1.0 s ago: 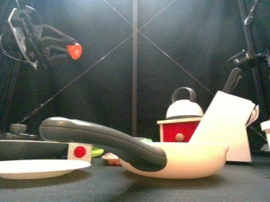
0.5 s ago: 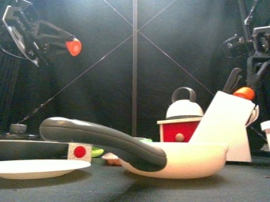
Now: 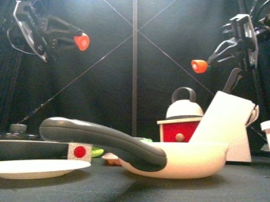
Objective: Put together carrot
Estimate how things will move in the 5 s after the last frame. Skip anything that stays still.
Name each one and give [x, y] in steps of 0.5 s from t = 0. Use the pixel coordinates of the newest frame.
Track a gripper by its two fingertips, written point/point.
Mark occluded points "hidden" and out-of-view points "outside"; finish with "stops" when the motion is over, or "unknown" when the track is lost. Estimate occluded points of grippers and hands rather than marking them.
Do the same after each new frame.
orange carrot tip half: [82, 42] [92, 27] [114, 28] [128, 29] [137, 30] [139, 30] stops
carrot half with green stem: [200, 66] [183, 46] [175, 32] [165, 32] [158, 34] [156, 33] [153, 33] [153, 32] [152, 33] [150, 33] [149, 33]
robot's left gripper: [80, 42]/[74, 28] [88, 28]/[83, 13] [111, 29]/[110, 15] [121, 31]/[124, 18] [128, 31]/[132, 18] [129, 31]/[133, 17] [130, 31]/[135, 17] stops
robot's right gripper: [209, 60]/[210, 63] [195, 44]/[195, 48] [187, 34]/[187, 38] [176, 32]/[176, 37] [171, 34]/[170, 38] [170, 33]/[170, 37] [167, 31]/[166, 36] [167, 31]/[166, 36] [166, 32]/[166, 37] [164, 32]/[164, 36] [163, 32]/[163, 36]

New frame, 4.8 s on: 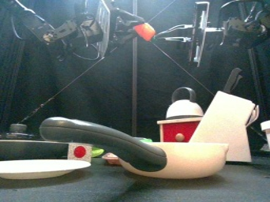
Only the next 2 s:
orange carrot tip half: [140, 29] [140, 30] [140, 31] [140, 33] [140, 35]
robot's left gripper: [130, 31]/[134, 18] [130, 34]/[135, 20] [130, 34]/[134, 21] [129, 35]/[134, 21] [124, 37]/[128, 23]
robot's right gripper: [163, 33]/[163, 37] [164, 30]/[164, 34] [165, 29]/[164, 33] [172, 16]/[170, 28] [180, 15]/[176, 32]

